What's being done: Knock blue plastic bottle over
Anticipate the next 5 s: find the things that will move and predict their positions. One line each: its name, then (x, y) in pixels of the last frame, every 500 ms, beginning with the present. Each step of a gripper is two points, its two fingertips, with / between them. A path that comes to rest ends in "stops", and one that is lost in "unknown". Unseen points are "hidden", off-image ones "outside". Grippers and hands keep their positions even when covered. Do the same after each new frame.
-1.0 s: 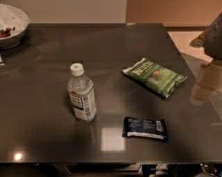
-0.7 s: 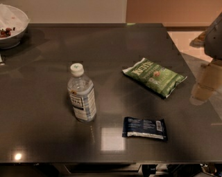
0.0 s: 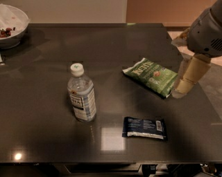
clear plastic bottle with blue and white label: (82, 95) (82, 95) (82, 95) (82, 95) (82, 95) (82, 95) (82, 95) (83, 92) (84, 85) (95, 79) (105, 76)
robot gripper: (176, 95)/(173, 43) (154, 96)/(152, 45) (136, 101)/(135, 49) (118, 110)/(118, 55) (96, 123)/(99, 63) (85, 124)/(91, 67) (80, 112)/(87, 71) (78, 98)/(85, 73) (78, 88)/(86, 69) (88, 82)/(94, 64) (100, 81)/(102, 63)

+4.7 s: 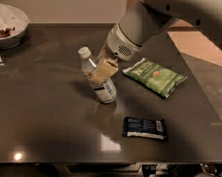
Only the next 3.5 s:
clear plastic bottle with blue and white label: (99, 78) (108, 76) (111, 78) (110, 82) (109, 87) (105, 90) (105, 92) (105, 93)
robot gripper: (93, 81)/(97, 63) (104, 81)/(105, 62) (108, 85)/(106, 66) (108, 90)/(104, 71) (108, 95)/(102, 77) (103, 99)/(97, 80) (104, 109)/(97, 76) (107, 119)/(97, 71)

